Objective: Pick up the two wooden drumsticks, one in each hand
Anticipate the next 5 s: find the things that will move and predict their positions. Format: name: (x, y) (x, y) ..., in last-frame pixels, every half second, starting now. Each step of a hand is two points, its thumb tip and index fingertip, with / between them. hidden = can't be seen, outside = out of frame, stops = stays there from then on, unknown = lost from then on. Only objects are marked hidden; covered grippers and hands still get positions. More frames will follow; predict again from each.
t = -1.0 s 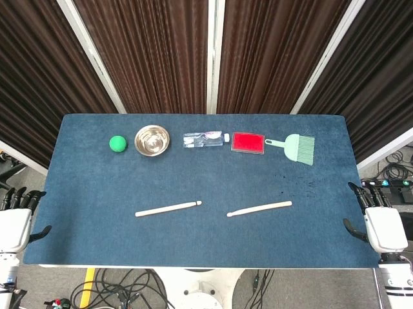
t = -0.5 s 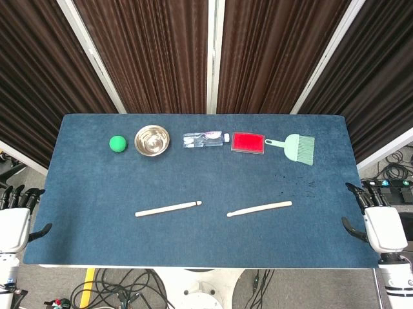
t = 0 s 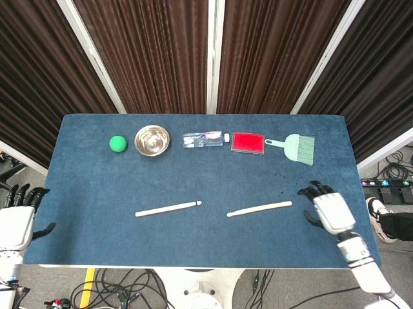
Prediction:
wooden drumstick: (168, 209) (168, 209) (168, 209) (168, 209) (168, 209) (168, 209) (168, 209) (168, 208) (169, 207) (169, 201) (175, 186)
wooden drumstick: (259, 209) (259, 209) (259, 208) (264, 200) (278, 180) (293, 168) (291, 173) (292, 175) (292, 177) (293, 180) (278, 187)
left robot hand: (55, 223)/(49, 190) (54, 224)/(48, 191) (53, 224)/(48, 191) (65, 220)/(63, 190) (98, 210)/(100, 190) (136, 213)/(138, 202) (143, 216)/(146, 206) (143, 217)/(148, 208) (145, 217)/(149, 209) (147, 216)/(151, 207) (149, 207)/(153, 198)
right robot hand: (305, 211)/(298, 192) (281, 208)/(275, 197) (278, 208)/(272, 199) (283, 201)/(279, 193) (299, 184)/(297, 176) (313, 176)/(312, 168) (309, 180)/(309, 172) (310, 183)/(309, 175) (310, 185)/(309, 176) (310, 188)/(309, 180) (295, 197)/(294, 188)

